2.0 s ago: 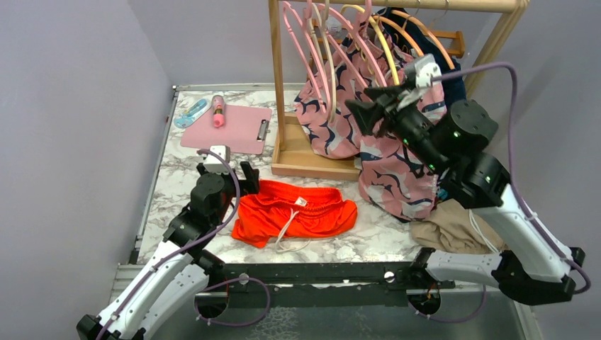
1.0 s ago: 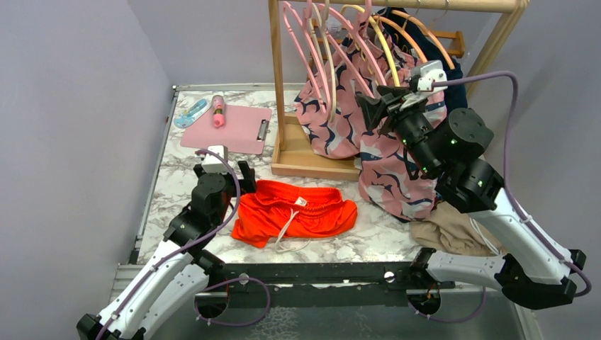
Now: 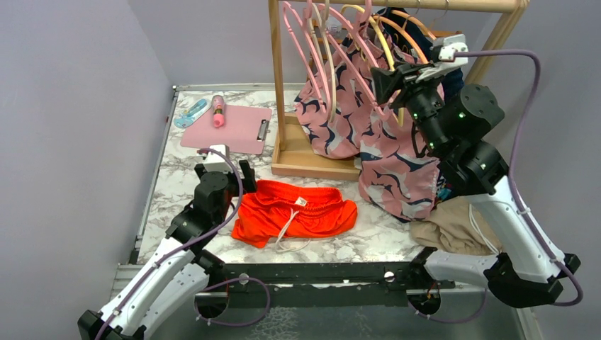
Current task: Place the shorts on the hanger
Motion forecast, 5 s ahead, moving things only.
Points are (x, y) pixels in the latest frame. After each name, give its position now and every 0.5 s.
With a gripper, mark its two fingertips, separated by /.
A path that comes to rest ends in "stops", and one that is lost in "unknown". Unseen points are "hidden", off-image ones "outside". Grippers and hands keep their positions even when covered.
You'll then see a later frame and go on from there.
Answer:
robot's right gripper: (372, 67)/(392, 62) (394, 77)/(411, 75) (393, 79)/(407, 78) (390, 82)/(399, 81) (380, 85)/(384, 84) (379, 85)/(387, 84) (378, 86)/(381, 85) (378, 85)/(381, 84) (383, 79)/(386, 78) stops

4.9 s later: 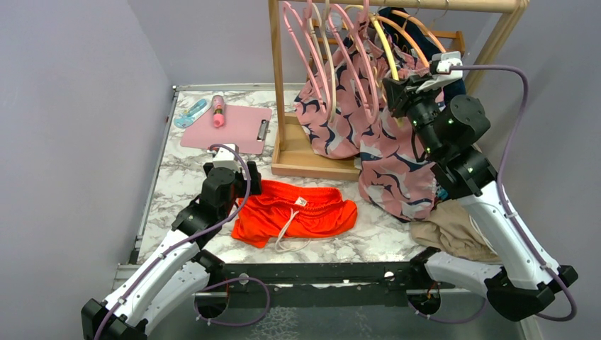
yellow wavy-bar hanger: (380, 59) (389, 65) (401, 77) (413, 89) (424, 102) (410, 117) (343, 148) (302, 170) (303, 181) (302, 190) (300, 198)
robot's left gripper: (231, 174)/(258, 173) (231, 174)/(258, 173) (231, 173)/(258, 173) (230, 173)/(258, 173) (227, 173)/(255, 172) (224, 174)/(252, 172) (207, 174)/(235, 167) (194, 177)/(222, 166) (208, 156)/(241, 161) (266, 169)/(281, 201) (281, 170)/(288, 201)
robot's right gripper: (386, 78)/(389, 77) (397, 84)/(400, 84) (416, 96)/(419, 96) (448, 113)/(451, 112) (465, 138)/(468, 137) (453, 154)/(455, 152) (376, 175)/(376, 172) (356, 184)/(356, 181) (352, 198)/(353, 196) (348, 202)/(348, 199) (347, 207)/(347, 205)

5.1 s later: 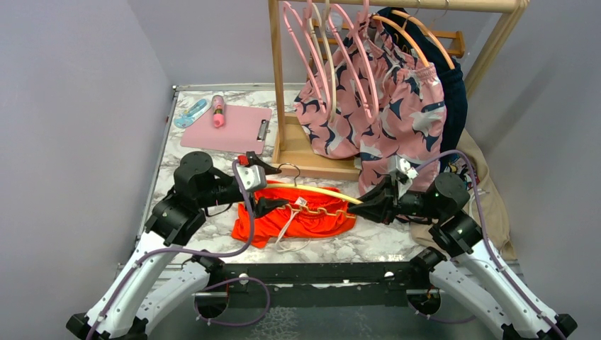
yellow wavy-bar hanger: (300, 200) (300, 201) (301, 204) (305, 208) (312, 209) (327, 220) (326, 211) (326, 211) (325, 212) (324, 209) (341, 209)
robot's left gripper: (282, 172)/(289, 200) (286, 181)/(289, 195) (287, 191)/(287, 192) (286, 191)/(287, 193) (294, 191)/(295, 193) (312, 198)/(312, 200) (312, 192)/(312, 194) (312, 191)/(312, 193) (312, 192)/(312, 194) (309, 182)/(312, 199) (242, 156)/(270, 179)
robot's right gripper: (347, 208)/(347, 205) (347, 210)/(347, 207) (347, 210)/(347, 207) (343, 207)/(345, 186) (333, 191)/(336, 174) (325, 193)/(328, 179) (323, 199)/(324, 190) (318, 194)/(319, 189) (316, 192)/(317, 188) (315, 191)/(316, 190) (333, 190)/(334, 189)

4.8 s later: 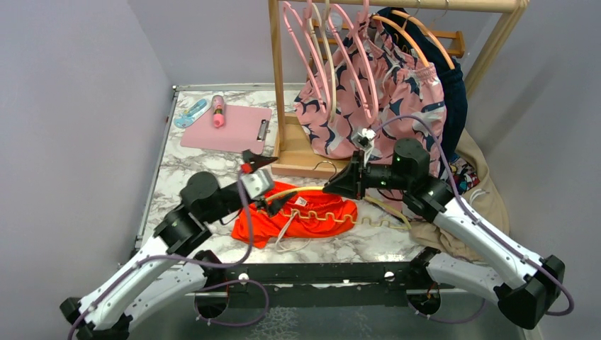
yellow wavy-bar hanger: (333, 207) (353, 213) (347, 212) (342, 203) (329, 191) (338, 188) (338, 189) (337, 197) (338, 203) stops
robot's left gripper: (281, 159)/(298, 191) (224, 168)/(254, 174) (238, 185)/(266, 181) (225, 180)/(252, 169) (223, 176)/(249, 167) (227, 182)/(253, 176) (233, 183)/(259, 178) (240, 185)/(255, 182) (243, 190)/(256, 188) (252, 191)/(265, 191) (251, 188)/(261, 189)
robot's right gripper: (323, 188)/(324, 187) (344, 195)/(344, 194) (342, 193)/(343, 192) (336, 187)/(336, 186) (318, 177)/(318, 175) (328, 175)/(329, 174) (325, 169)/(325, 168) (319, 185)/(319, 184) (320, 189)/(321, 188) stops

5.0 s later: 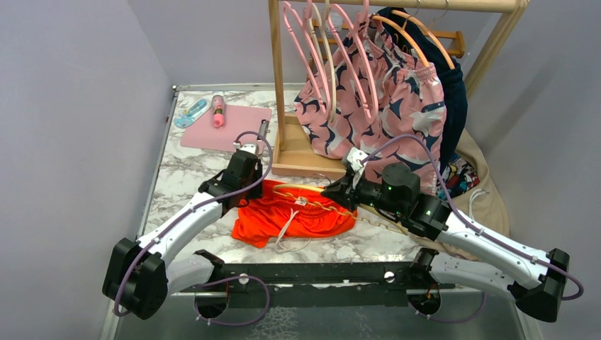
yellow wavy-bar hanger: (340, 204) (339, 204) (338, 204) (338, 204) (338, 204) (338, 203) (332, 200) (320, 197) (315, 200) (311, 206) (305, 201)
robot's left gripper: (251, 188)/(261, 188) (254, 186)/(259, 187) (254, 187)/(261, 187) (251, 186)/(262, 187) (254, 188)/(260, 189) (258, 189)/(258, 189) (262, 187)/(262, 187) (261, 188)/(261, 188) (261, 187)/(261, 187) (268, 183)/(269, 183) (273, 176)/(273, 176)
robot's right gripper: (322, 191)/(322, 190) (321, 191)/(321, 189) (320, 190)/(320, 189) (320, 190)/(321, 189) (320, 190)/(321, 189) (320, 190)/(321, 189) (319, 189)/(320, 187) (307, 187)/(308, 185) (300, 194)/(301, 192) (295, 195)/(295, 194) (288, 193)/(288, 192)

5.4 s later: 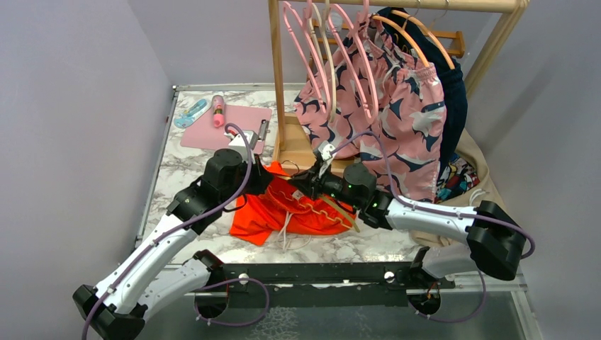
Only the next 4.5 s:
yellow wavy-bar hanger: (300, 197) (317, 199) (320, 200) (308, 202) (291, 197) (287, 197) (283, 196) (277, 195) (270, 192) (263, 185)
orange drawstring shorts: (286, 207) (286, 207) (286, 206) (286, 206) (283, 205) (279, 204) (276, 203) (272, 201) (267, 197) (259, 189)
robot's left gripper: (273, 176)/(273, 176) (266, 174)/(266, 174) (263, 172)/(263, 172) (266, 174)/(266, 174) (269, 175)/(269, 175) (269, 174)/(269, 174) (257, 166)/(257, 166) (264, 169)/(264, 169) (265, 172)/(266, 172) (256, 163)/(279, 162)
robot's right gripper: (290, 178)/(290, 177) (296, 188)/(297, 187) (312, 182)/(313, 181) (293, 184)/(294, 183) (279, 179)/(280, 178) (273, 178)/(274, 177) (270, 177)/(271, 176) (265, 177)/(266, 176) (262, 171)/(263, 171) (260, 166)/(261, 165)

